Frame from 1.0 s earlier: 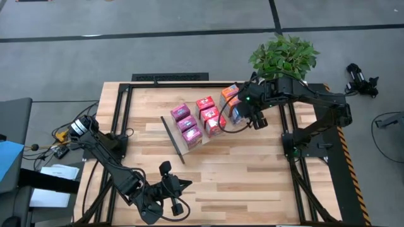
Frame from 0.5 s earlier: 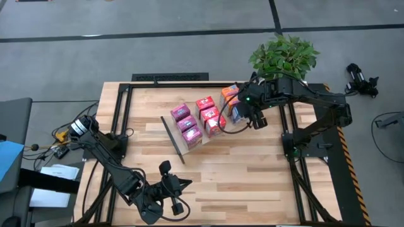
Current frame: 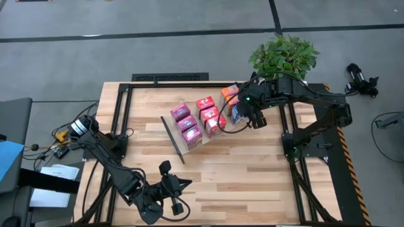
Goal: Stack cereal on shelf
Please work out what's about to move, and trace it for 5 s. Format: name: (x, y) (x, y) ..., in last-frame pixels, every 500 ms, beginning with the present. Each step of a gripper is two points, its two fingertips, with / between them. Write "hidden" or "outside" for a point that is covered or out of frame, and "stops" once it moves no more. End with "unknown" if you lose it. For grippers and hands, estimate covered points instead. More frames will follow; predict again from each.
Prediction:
robot's left gripper: (192, 182)/(192, 182) (193, 180)/(193, 180) (178, 159)/(178, 159) (155, 130)/(155, 130) (145, 139)/(145, 139) (150, 144)/(150, 144) (154, 144)/(154, 144) (152, 154)/(152, 154) stops
robot's right gripper: (244, 114)/(240, 103) (244, 114)/(241, 102) (253, 104)/(252, 90) (287, 101)/(287, 86) (284, 114)/(283, 102) (260, 138)/(256, 130) (254, 144)/(251, 134) stops

